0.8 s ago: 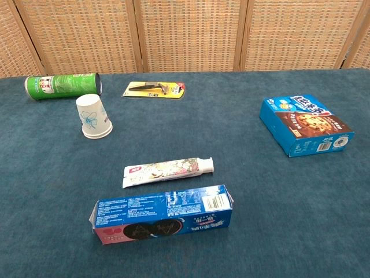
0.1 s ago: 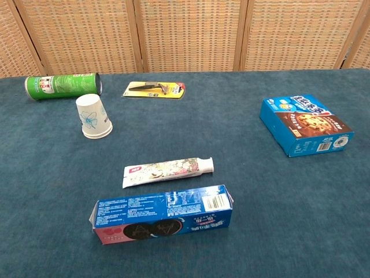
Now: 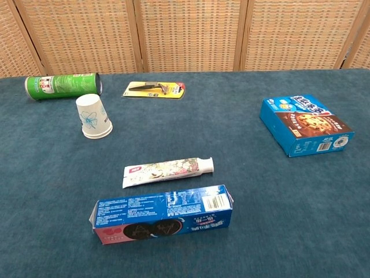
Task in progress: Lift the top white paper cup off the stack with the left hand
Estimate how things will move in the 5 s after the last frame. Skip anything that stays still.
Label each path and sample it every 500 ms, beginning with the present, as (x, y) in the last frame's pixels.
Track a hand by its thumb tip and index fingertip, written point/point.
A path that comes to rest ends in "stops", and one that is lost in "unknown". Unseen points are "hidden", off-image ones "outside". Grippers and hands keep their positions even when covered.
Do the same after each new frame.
white paper cup with blue flower: (93, 115) (93, 115) (93, 115) (93, 115) (93, 115) (92, 115) (89, 110) (87, 93) (100, 90) (114, 95) (117, 114)
left robot hand: outside (48, 81)/(63, 53) (66, 98)/(78, 74) (78, 109)/(87, 88) (81, 110)/(89, 92) (81, 110)/(86, 94) (80, 104)/(85, 87) (79, 87)/(83, 70) (92, 82)/(95, 66) (107, 87)/(110, 72) (110, 100)/(114, 84)

